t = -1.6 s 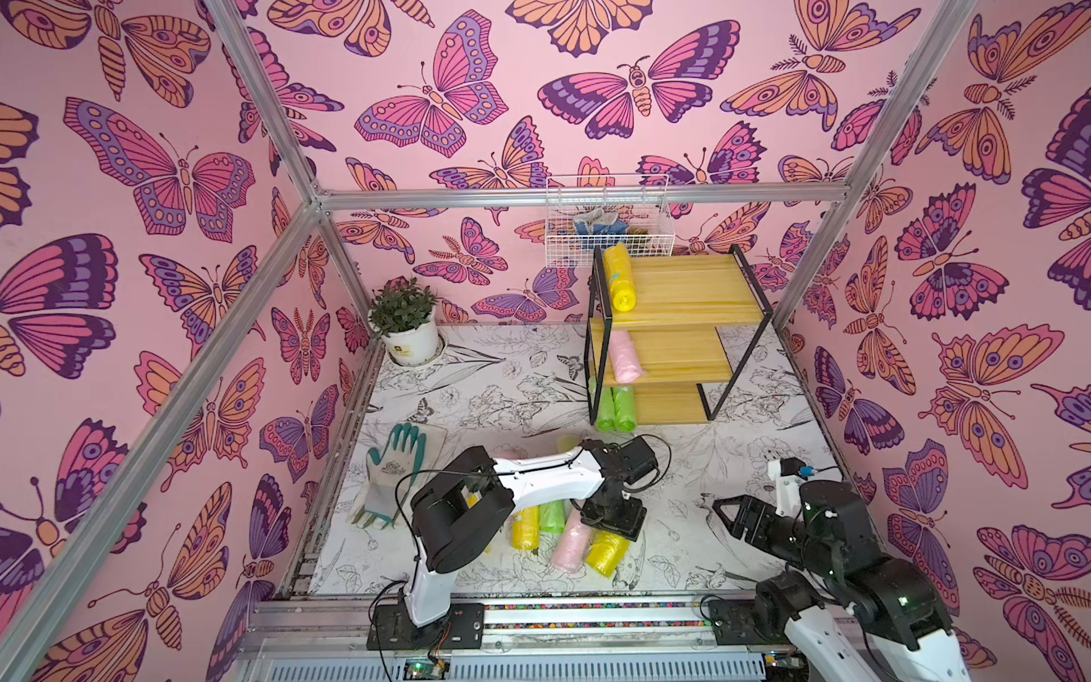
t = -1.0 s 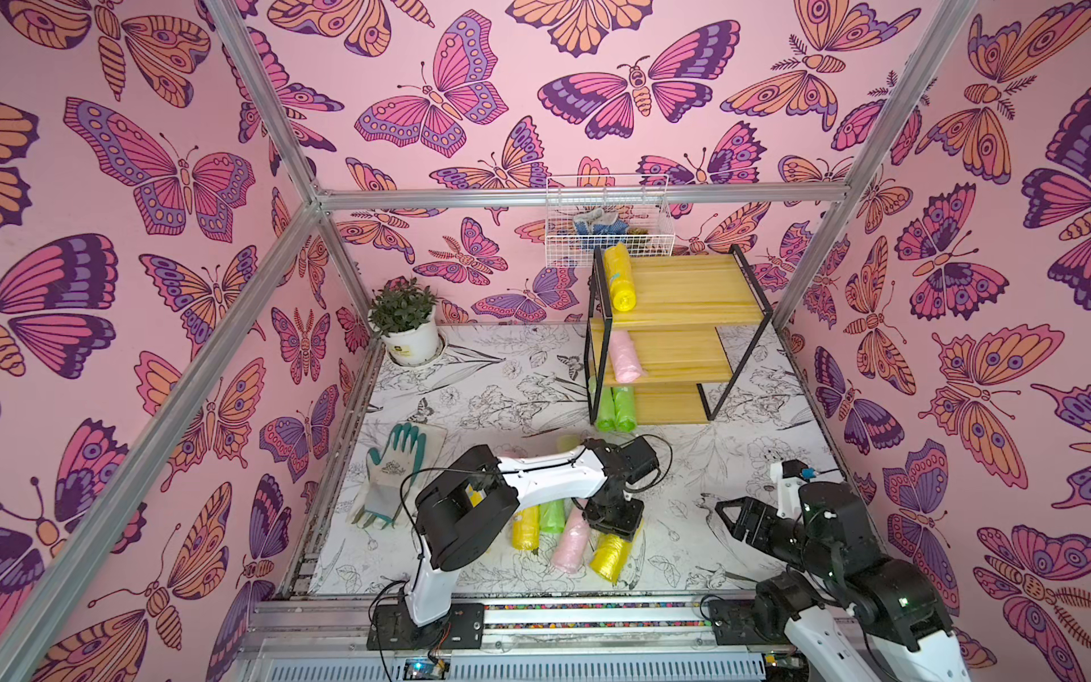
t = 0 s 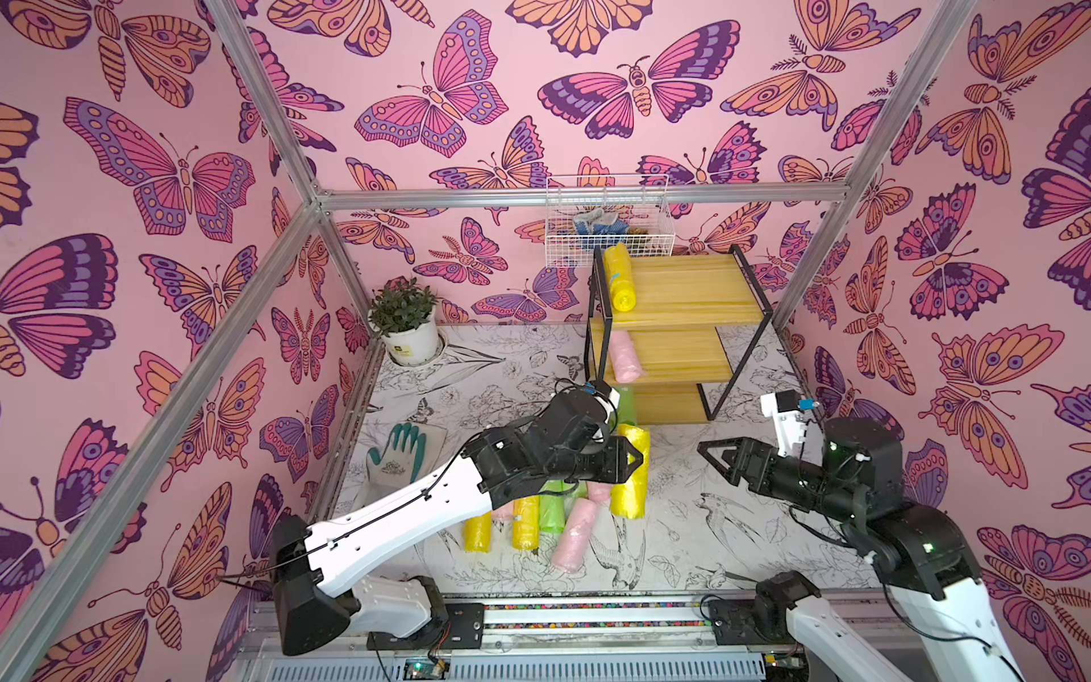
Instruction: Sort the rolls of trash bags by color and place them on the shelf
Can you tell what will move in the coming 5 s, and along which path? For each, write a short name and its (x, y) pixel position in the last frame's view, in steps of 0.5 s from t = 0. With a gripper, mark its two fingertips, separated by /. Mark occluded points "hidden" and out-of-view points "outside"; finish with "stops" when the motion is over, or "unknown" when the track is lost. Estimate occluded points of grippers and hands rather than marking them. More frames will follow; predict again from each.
yellow trash bag roll: (629, 472) (633, 449) (635, 438) (633, 439) (644, 412) (672, 330) (676, 264) (655, 267) (649, 275) stops
robot's left gripper: (626, 459)/(642, 460) (627, 438)/(639, 433) (629, 432)/(638, 424) (631, 433)/(637, 423) (621, 445)/(640, 417) (526, 443)/(556, 427) (513, 465)/(554, 454) (508, 468)/(551, 457) (519, 470)/(564, 462) (543, 461)/(591, 459) (572, 464)/(609, 462)
robot's right gripper: (699, 446)/(722, 454) (680, 449)/(686, 457) (645, 468)/(657, 472) (642, 462)/(649, 464) (646, 457)/(653, 459) (676, 348)/(686, 351) (664, 275)/(672, 284) (653, 278)/(661, 288) (652, 263)/(669, 284) (683, 284)/(707, 297) (719, 414)/(745, 418)

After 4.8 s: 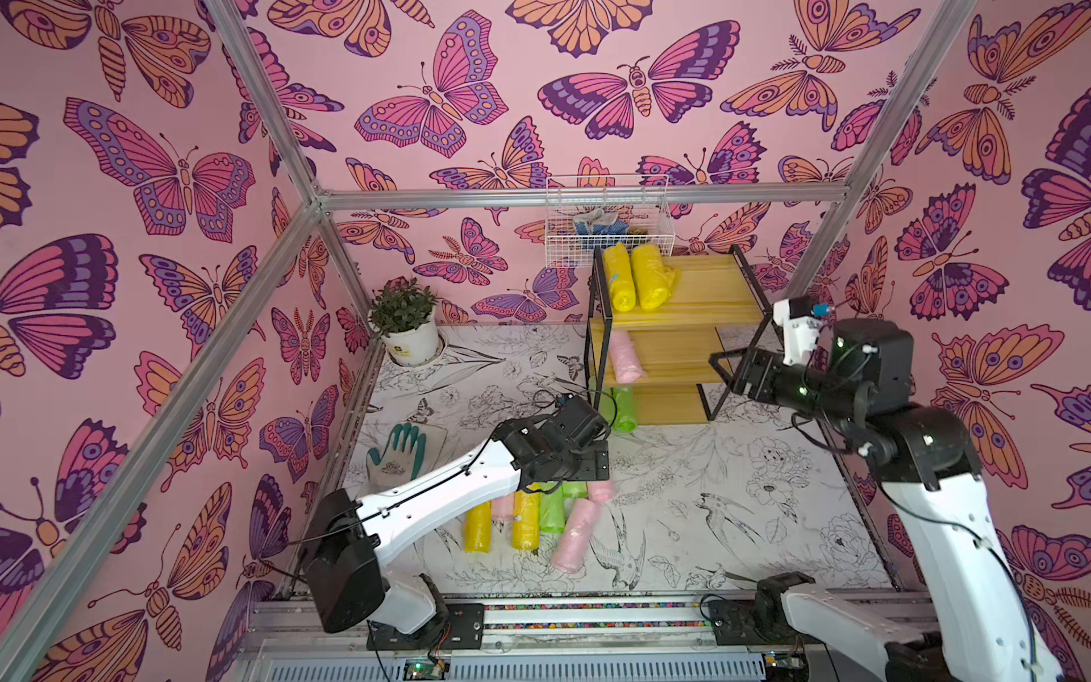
pink trash bag roll: (597, 467) (599, 468) (601, 470) (602, 471) (600, 472) (599, 472) (613, 465) (627, 458) (632, 454) (641, 451) (663, 406)
robot's left gripper: (559, 464)/(605, 463) (583, 462)/(615, 459) (588, 457)/(618, 452) (591, 458)/(614, 453) (590, 464)/(607, 460) (594, 455)/(610, 447) (618, 440)/(629, 430) (626, 443)/(635, 432) (630, 438)/(637, 427) (623, 449)/(641, 423) (564, 450)/(598, 433)
robot's right gripper: (711, 357)/(738, 364) (720, 460)/(747, 464) (715, 470)/(743, 474) (712, 478)/(739, 480) (715, 477)/(743, 481) (696, 466)/(720, 476) (659, 467)/(677, 477) (634, 466)/(654, 475) (631, 468)/(645, 475) (638, 469)/(643, 472) (659, 419)/(666, 423)

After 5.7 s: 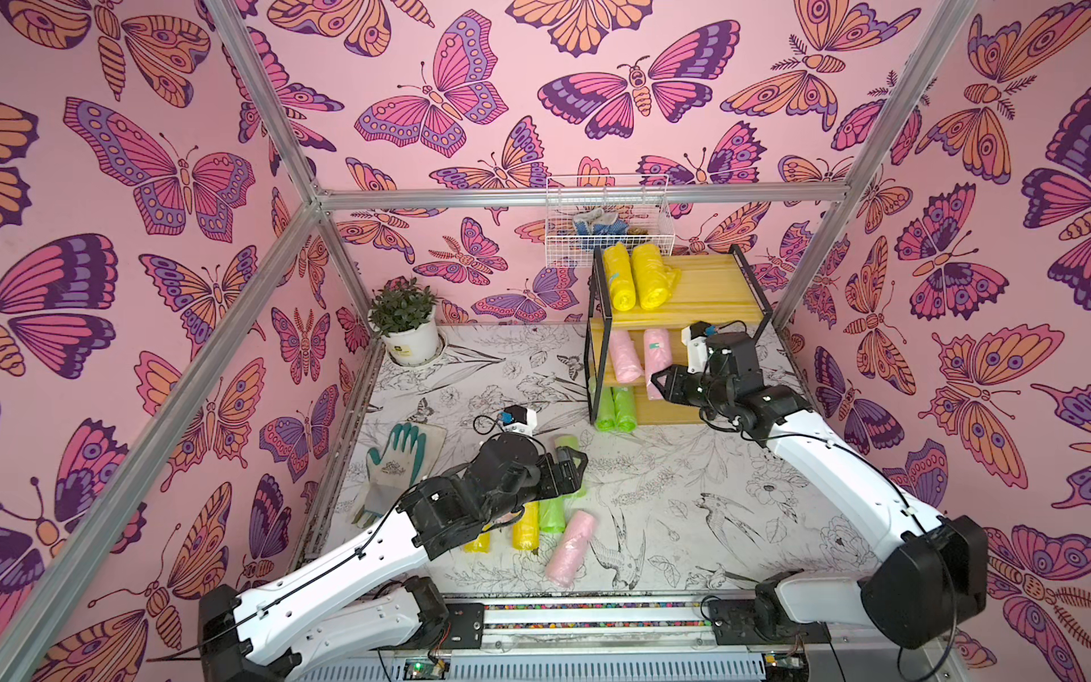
pink trash bag roll: (571, 547) (571, 547) (571, 547) (571, 547) (571, 547) (571, 547) (571, 547) (571, 547) (574, 549) (592, 525) (622, 478)
robot's left gripper: (546, 467)/(586, 459) (551, 468)/(592, 465) (557, 470)/(599, 470) (559, 470)/(600, 470) (560, 468)/(605, 471) (560, 486)/(604, 496) (562, 513)/(604, 524) (563, 530)/(598, 541) (575, 537)/(590, 540) (587, 514)/(603, 516) (613, 461)/(625, 458)
robot's right gripper: (653, 377)/(662, 379) (653, 380)/(661, 381) (662, 372)/(669, 375) (658, 355)/(663, 360) (649, 344)/(662, 357) (656, 356)/(671, 369) (673, 387)/(690, 398) (693, 423)/(712, 432) (697, 438)/(717, 447) (704, 444)/(727, 453) (682, 450)/(692, 457)

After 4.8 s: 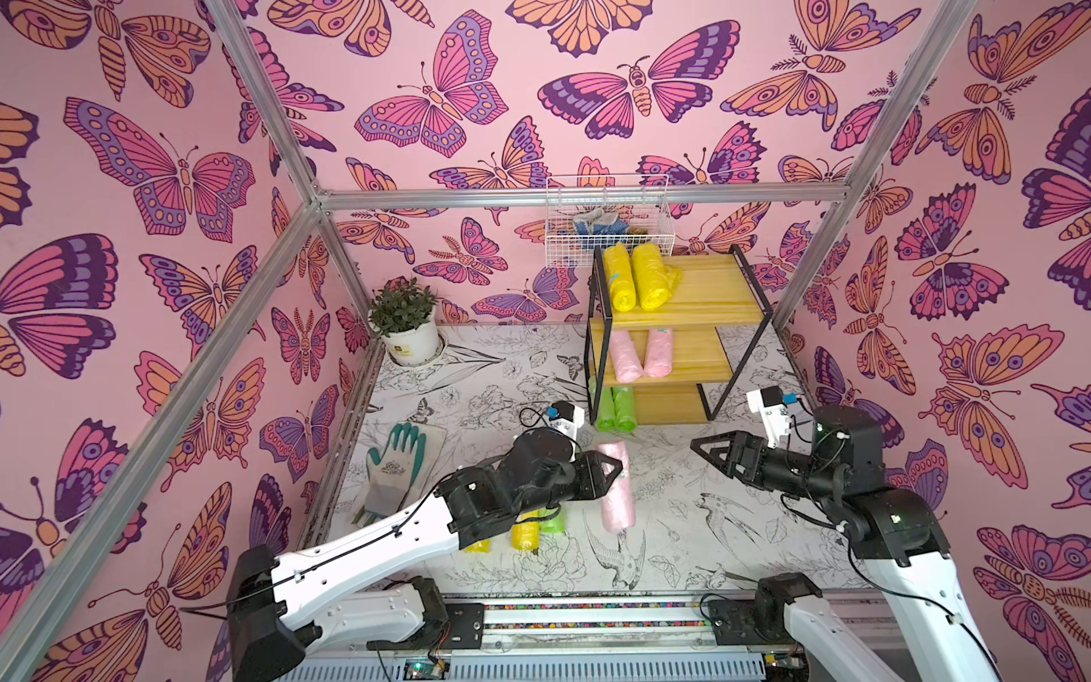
pink trash bag roll: (615, 486) (632, 467) (636, 459) (649, 455) (701, 399) (700, 374) (699, 354) stops
robot's left gripper: (607, 468)/(621, 466) (621, 453)/(630, 447) (626, 447)/(633, 441) (608, 459)/(632, 440) (557, 483)/(593, 473) (543, 491)/(584, 486) (536, 491)/(578, 489) (541, 488)/(584, 491) (540, 489)/(585, 492) (545, 487)/(591, 489) (564, 463)/(605, 461)
robot's right gripper: (692, 443)/(709, 452) (657, 476)/(666, 479) (640, 482)/(650, 483) (655, 477)/(660, 477) (698, 418)/(707, 420) (693, 372)/(702, 377) (690, 367)/(699, 372) (697, 359)/(702, 362) (678, 359)/(695, 369) (698, 368)/(720, 378) (726, 424)/(749, 432)

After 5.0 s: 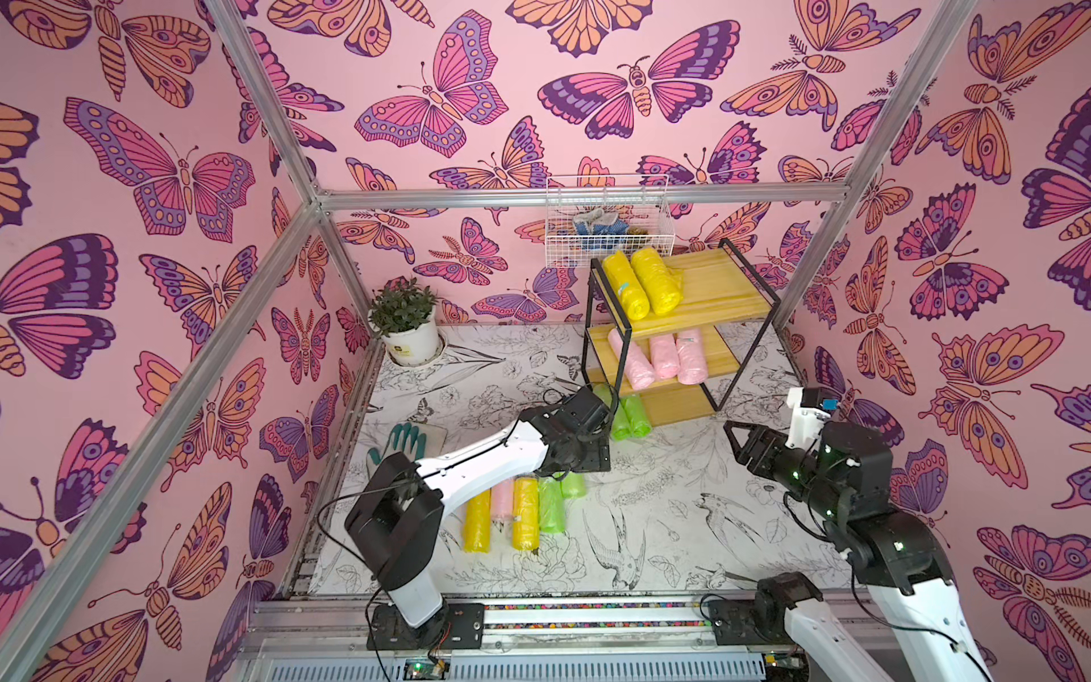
green trash bag roll: (571, 465) (571, 465) (571, 467) (571, 472) (595, 467) (617, 469) (620, 467) (621, 468) (629, 467) (665, 457) (680, 416)
robot's left gripper: (564, 463)/(605, 461) (563, 459)/(597, 456) (562, 458)/(586, 457) (570, 464)/(582, 463) (594, 453)/(606, 449) (615, 453)/(626, 447) (620, 451)/(631, 445) (620, 452)/(630, 445) (621, 454)/(631, 448) (595, 474)/(629, 454) (568, 479)/(603, 462)
robot's right gripper: (726, 424)/(749, 432) (722, 458)/(745, 466) (720, 464)/(742, 472) (720, 466)/(741, 475) (671, 470)/(689, 482) (631, 477)/(647, 489) (623, 476)/(638, 487) (619, 477)/(632, 487) (622, 483)/(627, 486) (659, 477)/(672, 480) (672, 435)/(686, 437)

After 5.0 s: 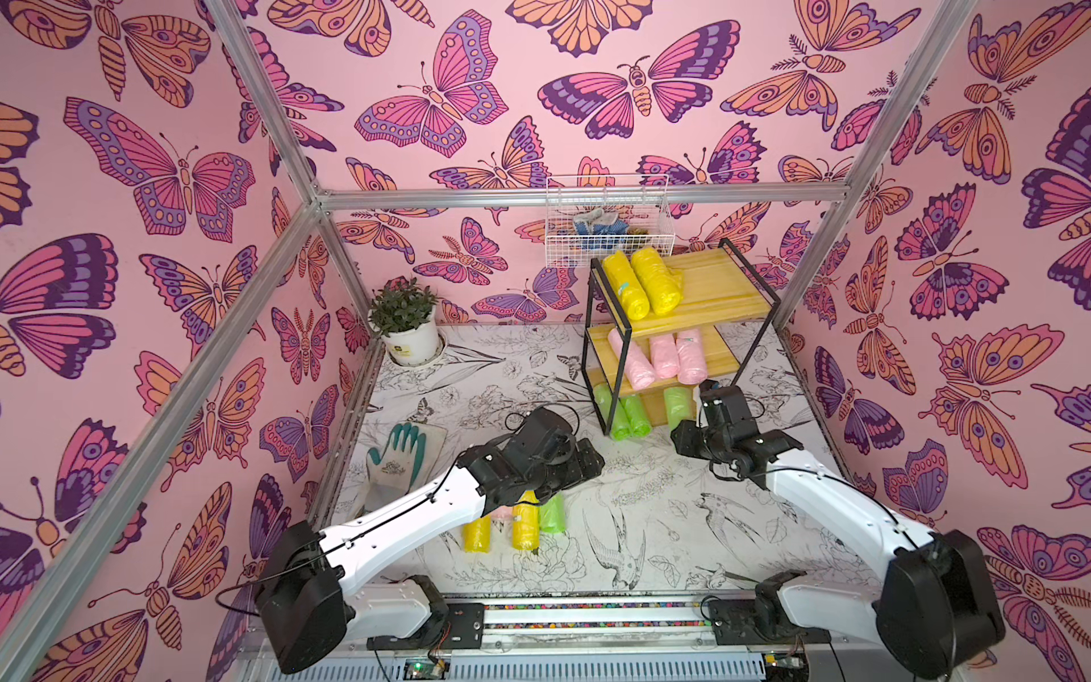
green trash bag roll: (551, 500) (551, 500) (551, 500) (551, 500) (551, 500) (552, 498) (554, 496) (556, 494) (568, 490) (584, 480) (604, 458)
robot's left gripper: (568, 479)/(603, 462) (547, 486)/(582, 468) (542, 490)/(578, 472) (537, 496)/(573, 478) (536, 498)/(573, 480) (535, 504)/(574, 489) (540, 496)/(579, 483) (547, 491)/(582, 482) (563, 489)/(578, 485) (592, 468)/(605, 460) (609, 451)/(618, 440)
robot's right gripper: (672, 435)/(686, 437) (659, 425)/(673, 427) (649, 402)/(662, 403) (647, 401)/(665, 402) (647, 401)/(670, 403) (658, 406)/(682, 409) (681, 439)/(704, 444) (702, 475)/(723, 481) (701, 489)/(719, 496) (669, 483)/(691, 496) (642, 476)/(656, 492)

